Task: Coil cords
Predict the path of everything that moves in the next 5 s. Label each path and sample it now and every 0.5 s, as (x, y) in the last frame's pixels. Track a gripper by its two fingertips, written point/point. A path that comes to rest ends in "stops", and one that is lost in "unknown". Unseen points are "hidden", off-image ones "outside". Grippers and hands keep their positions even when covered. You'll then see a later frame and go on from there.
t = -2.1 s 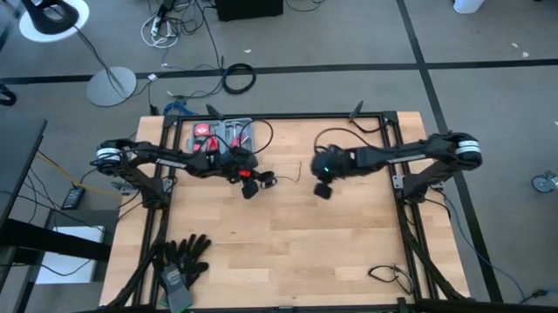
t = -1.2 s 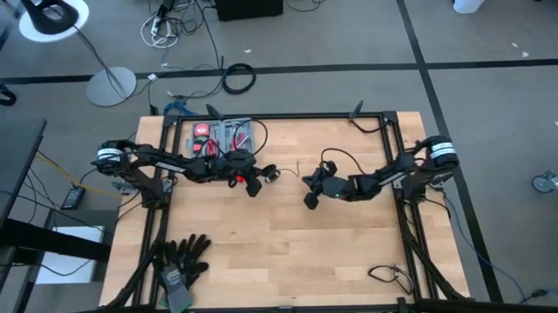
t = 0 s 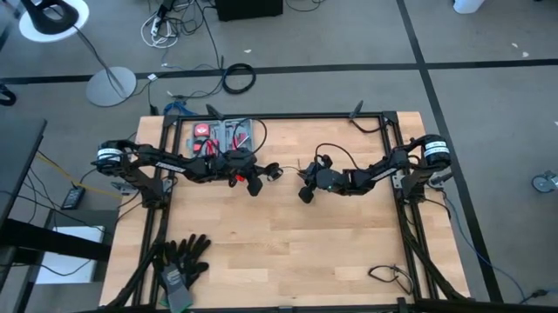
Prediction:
robot's right gripper: (298, 174)/(299, 172) (297, 175)/(298, 175) (267, 184)/(267, 184) (265, 183)/(265, 182) (273, 182)/(274, 179) (290, 188)/(291, 186) (289, 193)/(290, 191) (267, 196)/(270, 190) (261, 196)/(265, 188) (262, 192)/(265, 186) (263, 190)/(263, 188)

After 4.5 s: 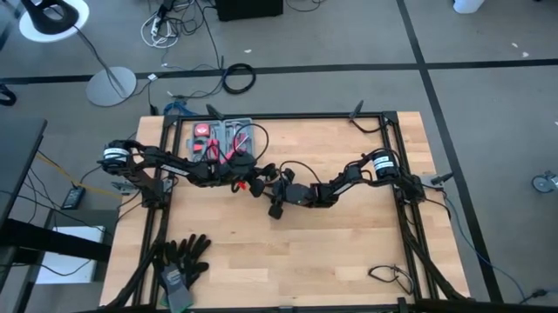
thin black coiled cord: (272, 173) (271, 172) (269, 171) (268, 170) (267, 168) (266, 165) (267, 163) (269, 163) stops
robot's right gripper: (262, 192)/(265, 186) (263, 190)/(263, 188) (262, 188)/(265, 182) (258, 185)/(261, 177) (258, 183)/(260, 177) (272, 187)/(274, 182) (281, 184)/(283, 180) (269, 175)/(273, 169) (278, 173)/(284, 166) stops

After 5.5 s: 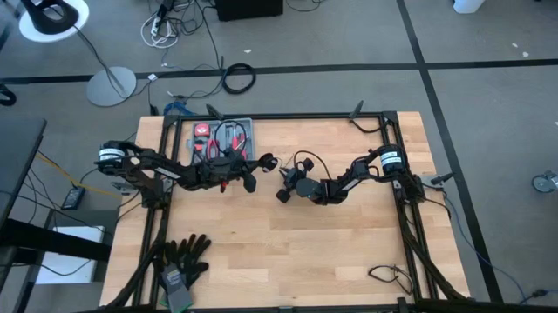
thin black coiled cord: (273, 163) (272, 163) (270, 164) (264, 169) (262, 176) (266, 181) (275, 139) (281, 131) stops
robot's left gripper: (261, 162)/(261, 162) (261, 162)/(261, 162) (262, 160)/(262, 160) (258, 165)/(258, 165) (258, 171)/(258, 171) (259, 175)/(259, 175) (259, 175)/(259, 175) (260, 169)/(260, 169) (259, 151)/(262, 156) (273, 132)/(278, 136) (276, 120)/(282, 123)
robot's right gripper: (279, 170)/(281, 169) (278, 169)/(279, 169) (265, 177)/(265, 177) (256, 179)/(256, 179) (255, 179)/(255, 179) (265, 173)/(265, 173) (273, 169)/(273, 169) (280, 166)/(280, 165) (281, 166)/(282, 164) (283, 162)/(283, 160) (284, 161)/(285, 159)

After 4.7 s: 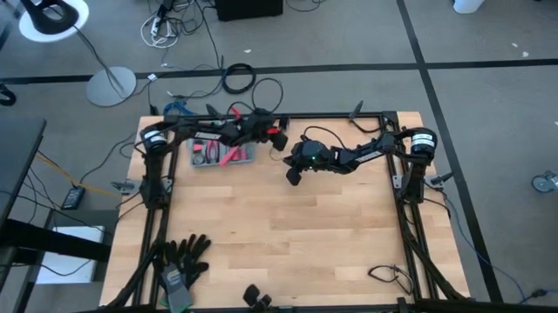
thin black coiled cord: (281, 131) (281, 131) (281, 131) (281, 131) (281, 131) (281, 131) (281, 131) (283, 133) (284, 140) (275, 158) (262, 172)
robot's left gripper: (277, 128)/(282, 132) (273, 119)/(279, 122) (274, 119)/(280, 121) (277, 119)/(281, 121) (278, 121)/(281, 123) (279, 124)/(282, 125) (278, 124)/(282, 125) (282, 122)/(282, 122) (282, 128)/(282, 128) (270, 148)/(270, 148) (250, 164)/(250, 164)
robot's right gripper: (283, 161)/(284, 160) (284, 160)/(285, 159) (284, 160)/(285, 159) (284, 160)/(285, 159) (284, 160)/(285, 159) (284, 160)/(285, 159) (284, 160)/(285, 159) (284, 161)/(285, 159) (284, 168)/(285, 166) (280, 182)/(281, 181) (277, 188)/(278, 187)

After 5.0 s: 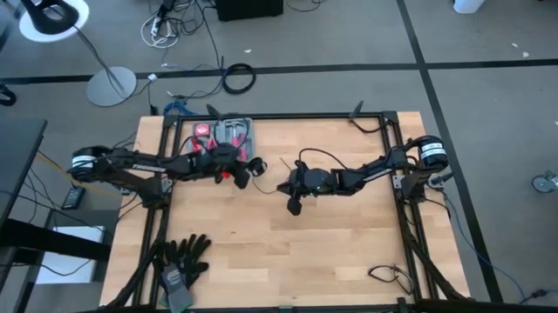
robot's left gripper: (250, 164)/(250, 164) (250, 167)/(250, 167) (250, 167)/(250, 167) (249, 167)/(249, 167) (251, 170)/(251, 170) (253, 170)/(253, 170) (254, 177)/(254, 177) (254, 176)/(255, 178) (254, 176)/(254, 176) (250, 173)/(250, 173) (250, 171)/(250, 171)
robot's right gripper: (277, 188)/(278, 187) (277, 174)/(278, 173) (273, 179)/(275, 172) (267, 172)/(268, 166) (265, 175)/(265, 170) (265, 176)/(265, 176) (265, 180)/(265, 180) (264, 179)/(264, 179) (263, 179)/(263, 179) (269, 175)/(269, 171) (291, 186)/(292, 182)

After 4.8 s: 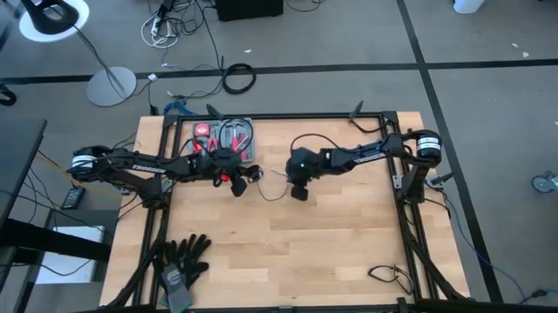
thin black coiled cord: (262, 178) (262, 178) (262, 178) (263, 176) (263, 171) (264, 167) (263, 167) (260, 170) (259, 173) stops
robot's left gripper: (250, 171)/(250, 171) (250, 171)/(250, 171) (251, 170)/(251, 170) (254, 166)/(254, 166) (251, 169)/(251, 169) (256, 166)/(256, 166) (255, 160)/(255, 160) (253, 168)/(253, 168) (253, 175)/(253, 175) stops
robot's right gripper: (287, 181)/(288, 178) (292, 188)/(291, 184) (290, 189)/(288, 186) (283, 192)/(283, 192) (268, 171)/(268, 171) (282, 166)/(282, 166) (258, 180)/(258, 180) (251, 184)/(251, 182) (265, 165)/(266, 163) (300, 164)/(300, 164) (290, 178)/(290, 178)

